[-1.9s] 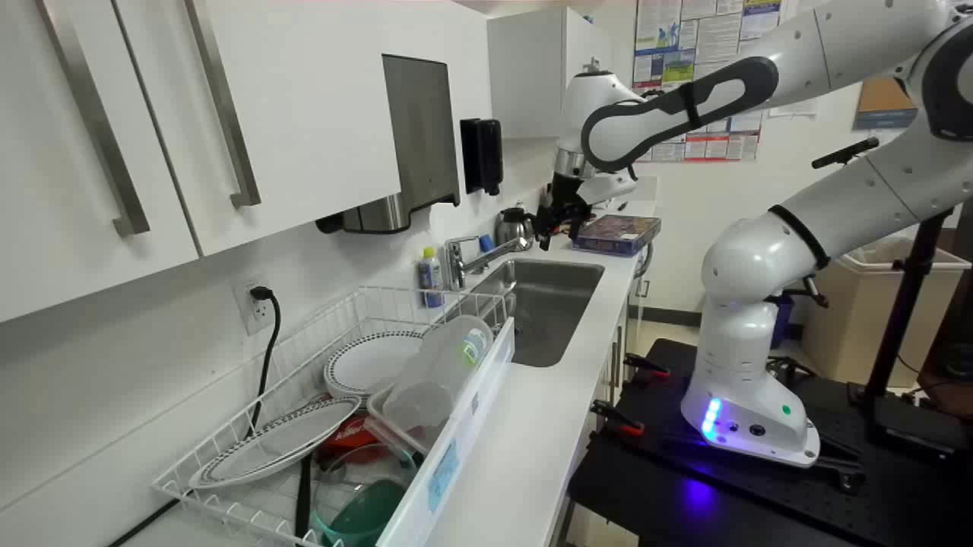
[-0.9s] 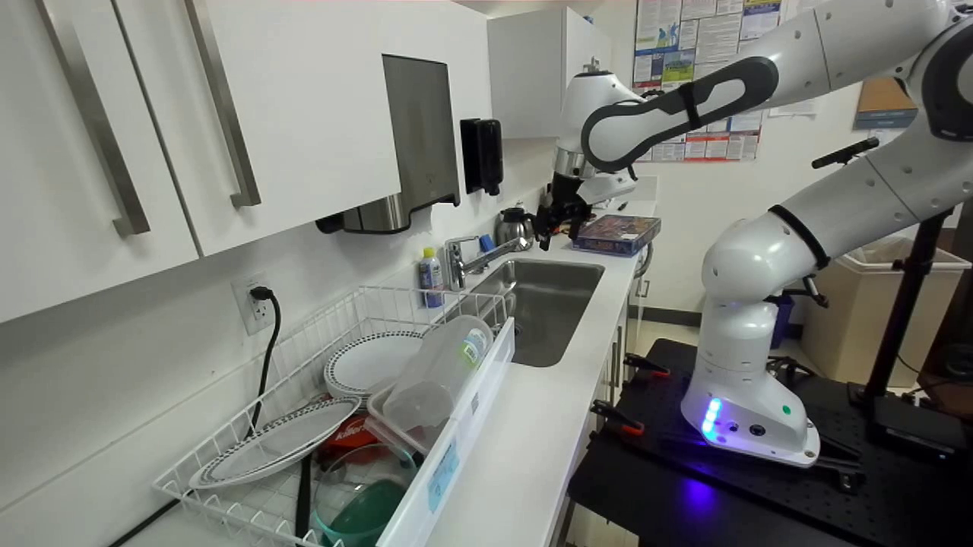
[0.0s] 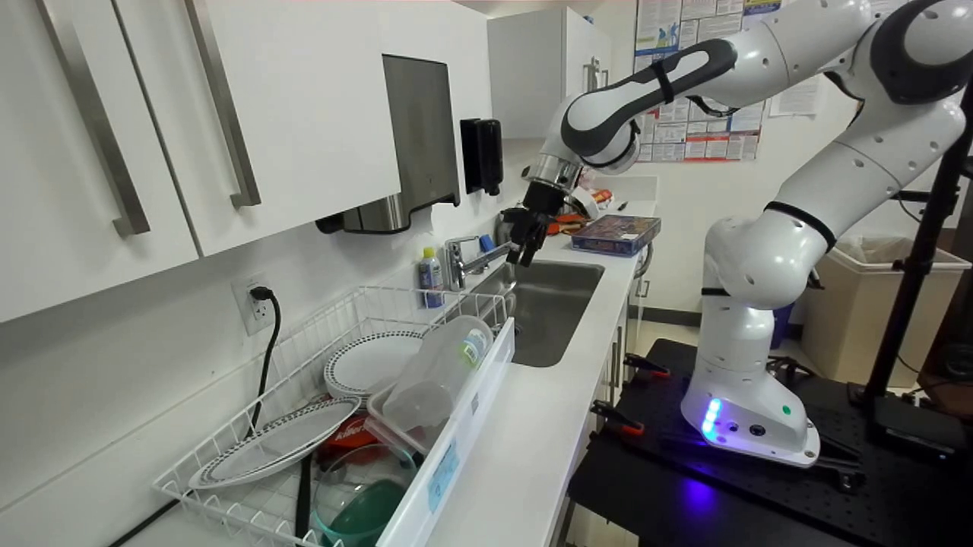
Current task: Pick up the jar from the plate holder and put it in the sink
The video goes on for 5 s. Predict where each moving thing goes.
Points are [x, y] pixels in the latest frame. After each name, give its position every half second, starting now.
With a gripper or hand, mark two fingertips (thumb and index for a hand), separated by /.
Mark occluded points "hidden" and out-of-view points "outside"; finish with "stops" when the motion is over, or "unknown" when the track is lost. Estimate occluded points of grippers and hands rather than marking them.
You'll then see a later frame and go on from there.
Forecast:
clear plastic jar: [438, 374] [438, 374] [438, 374] [438, 374] [438, 374] [438, 374] [429, 372] [424, 357] [428, 321] [447, 277] [478, 246]
human hand: outside outside [947, 263]/[941, 283] [948, 273]/[942, 294] [953, 286]/[944, 309] [956, 290]/[947, 313] [962, 275]/[953, 296] outside outside outside outside
gripper: [522, 266]/[510, 263] [520, 269]/[511, 266] [509, 285]/[502, 279] [488, 302]/[478, 292] [468, 320]/[457, 306] [459, 338]/[448, 323] [451, 342]/[446, 335] [448, 327]/[447, 325] [449, 289]/[448, 287] [473, 250]/[473, 248] [503, 221]/[502, 219]

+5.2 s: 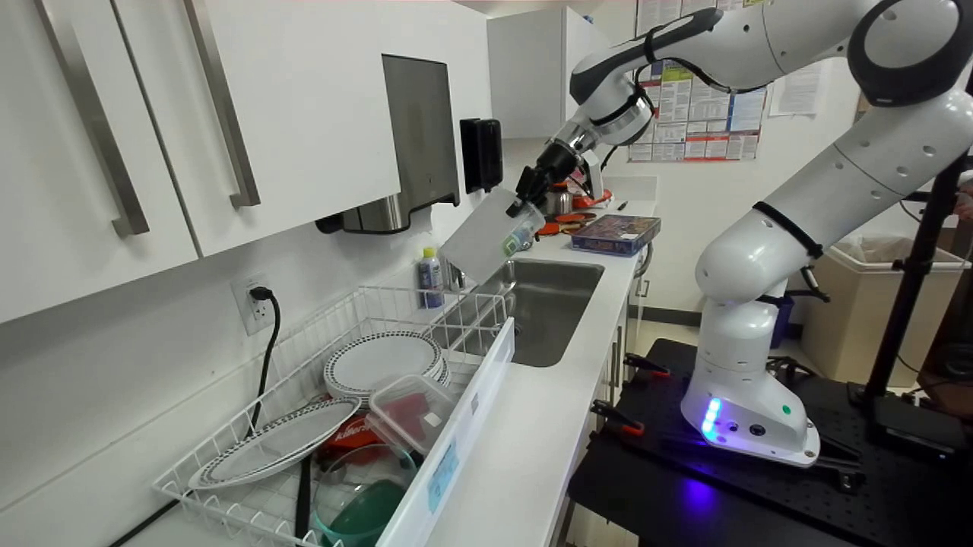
clear plastic jar: [491, 236] [509, 252] [524, 268] [521, 281] [522, 291] [512, 300] [502, 322] [497, 335] [494, 343] [490, 352] [490, 352]
human hand: outside outside [952, 243]/[937, 258] outside outside [963, 260]/[947, 277] [967, 280]/[952, 298] outside outside outside outside
gripper: [510, 218]/[509, 217] [526, 236]/[525, 235] [528, 258]/[527, 257] [527, 268]/[525, 268] [531, 274]/[529, 274] [524, 278]/[523, 277] [517, 305]/[515, 304] [515, 318]/[513, 318] [517, 327]/[511, 325] [527, 330]/[511, 331] [533, 304]/[515, 305]

